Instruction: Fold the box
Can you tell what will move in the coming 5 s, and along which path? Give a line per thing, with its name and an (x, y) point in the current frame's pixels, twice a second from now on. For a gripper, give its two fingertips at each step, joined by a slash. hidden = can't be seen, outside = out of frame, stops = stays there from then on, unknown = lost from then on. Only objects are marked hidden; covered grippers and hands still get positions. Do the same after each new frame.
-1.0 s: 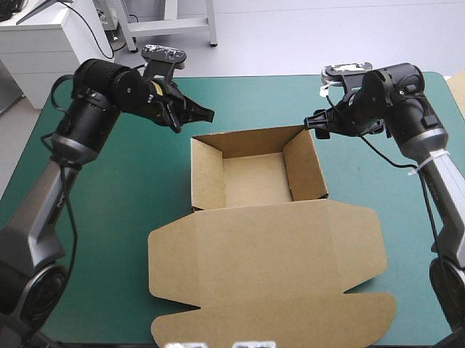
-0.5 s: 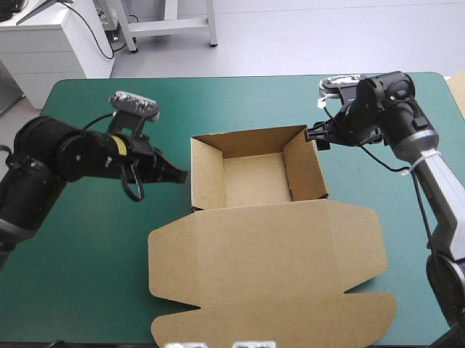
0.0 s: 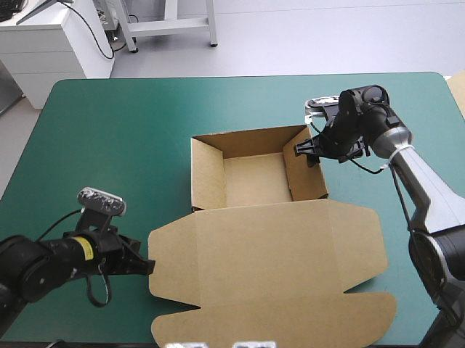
open brown cardboard box: (266, 239) (277, 224) (289, 209) (319, 191) (390, 175) (396, 185) stops
left gripper: (139, 244)/(153, 267) (128, 250)/(141, 283) (117, 257)/(129, 298) (108, 262)/(120, 310) stops
right gripper: (295, 151)/(310, 163) (302, 140)/(320, 150) (310, 128)/(331, 137) (342, 115)/(366, 124) (431, 101)/(457, 119) (443, 110)/(456, 135) (447, 108)/(459, 131) (432, 133)/(454, 141) (385, 201)/(410, 172) (362, 273)/(375, 214) (380, 314)/(405, 254)

